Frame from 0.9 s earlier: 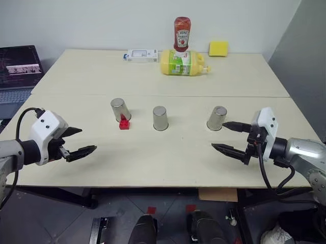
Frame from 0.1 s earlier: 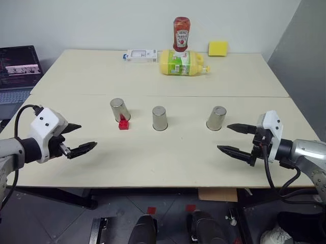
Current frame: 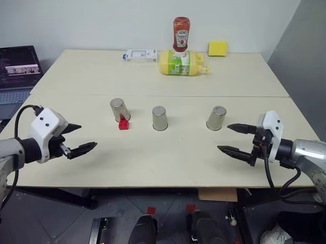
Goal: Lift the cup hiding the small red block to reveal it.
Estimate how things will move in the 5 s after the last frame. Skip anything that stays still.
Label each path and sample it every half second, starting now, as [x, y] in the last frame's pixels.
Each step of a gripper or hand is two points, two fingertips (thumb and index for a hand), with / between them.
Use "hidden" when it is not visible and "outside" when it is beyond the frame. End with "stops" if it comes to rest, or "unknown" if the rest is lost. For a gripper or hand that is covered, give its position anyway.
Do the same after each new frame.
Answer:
small red block: [124, 124] [124, 124] [124, 124] hidden hidden hidden hidden hidden hidden hidden [160, 120]
steel cup: [120, 110] [120, 110] [120, 110] [123, 115] [160, 110] [166, 116] [165, 116] [164, 116] [169, 116] [180, 115] [190, 115]
steel cup: [160, 118] [160, 118] [160, 118] [160, 118] hidden [113, 112] [111, 113] [110, 113] [109, 113] [107, 113] [106, 114]
left gripper: [81, 126]/[97, 143] [82, 125]/[98, 142] [83, 127]/[99, 144] [85, 126]/[100, 143] [88, 124]/[103, 142] [95, 121]/[110, 139] [101, 122]/[114, 140] [106, 123]/[117, 142] [110, 122]/[121, 141] [114, 121]/[124, 140] [118, 119]/[128, 139]
right gripper: [227, 126]/[217, 146] [226, 124]/[216, 144] [225, 121]/[215, 141] [225, 121]/[214, 141] [225, 120]/[214, 141] [220, 119]/[209, 137] [196, 113]/[185, 127] [173, 107]/[162, 116] [171, 106]/[160, 114] [180, 105]/[170, 114] [188, 105]/[179, 113]
hand on the right: outside [307, 98]/[301, 93] [161, 109]/[149, 101] [128, 119]/[114, 106] [168, 103]/[157, 99] [186, 94]/[176, 91] outside outside outside outside outside
hand on the left: outside outside outside [153, 110]/[142, 113] [129, 101]/[114, 107] [133, 57]/[117, 70] outside outside outside outside outside

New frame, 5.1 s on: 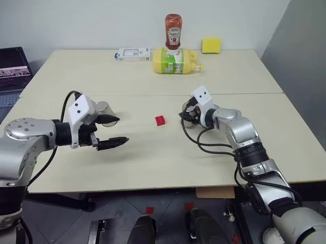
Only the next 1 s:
left gripper: [120, 119]/[129, 139] [116, 120]/[125, 139] [111, 121]/[121, 140]
right gripper: [188, 106]/[179, 114] [197, 114]/[187, 128] [206, 121]/[196, 141]

